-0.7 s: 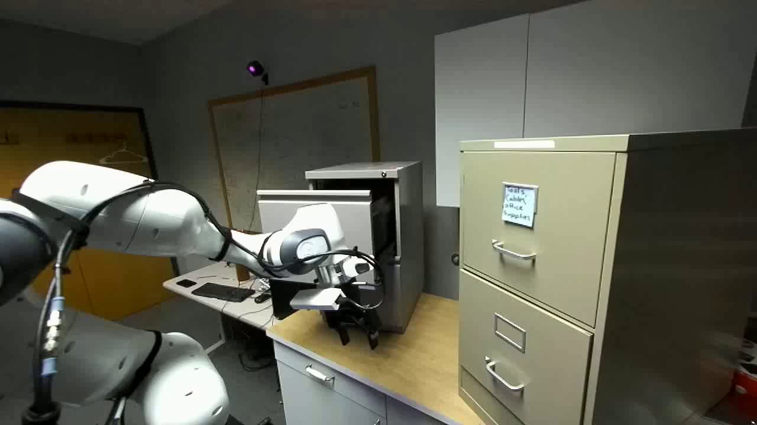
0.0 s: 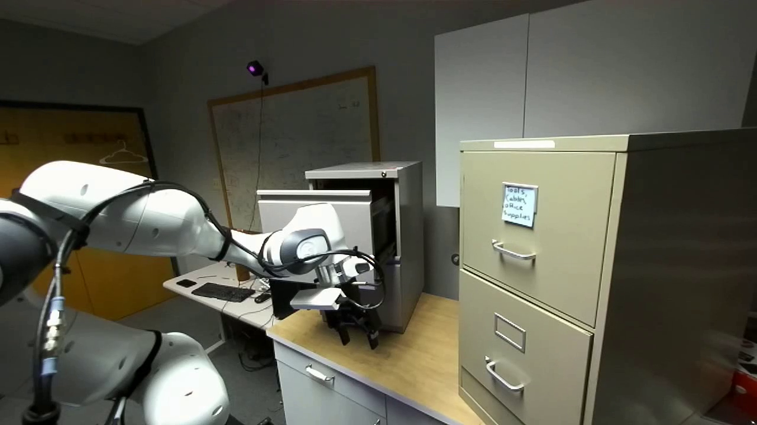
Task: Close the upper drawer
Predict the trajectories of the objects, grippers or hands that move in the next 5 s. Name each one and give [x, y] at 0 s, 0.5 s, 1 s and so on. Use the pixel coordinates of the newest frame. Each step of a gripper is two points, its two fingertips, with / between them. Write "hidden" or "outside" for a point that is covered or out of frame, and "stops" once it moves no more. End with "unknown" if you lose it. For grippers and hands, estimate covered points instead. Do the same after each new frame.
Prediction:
gray cabinet drawer: [324, 237] [324, 237] [324, 237] [324, 237] [324, 237] [324, 237] [324, 237] [327, 236] [331, 233] [338, 228] [344, 224]
gripper: [375, 346]/[348, 343] [375, 346]/[348, 343] [377, 341]/[350, 338] [375, 320]/[355, 319] [362, 289]/[357, 290] [349, 253]/[348, 253] [331, 230]/[331, 230] [319, 216]/[319, 216] [323, 212]/[323, 212] [324, 204]/[324, 204] [318, 198]/[318, 198]

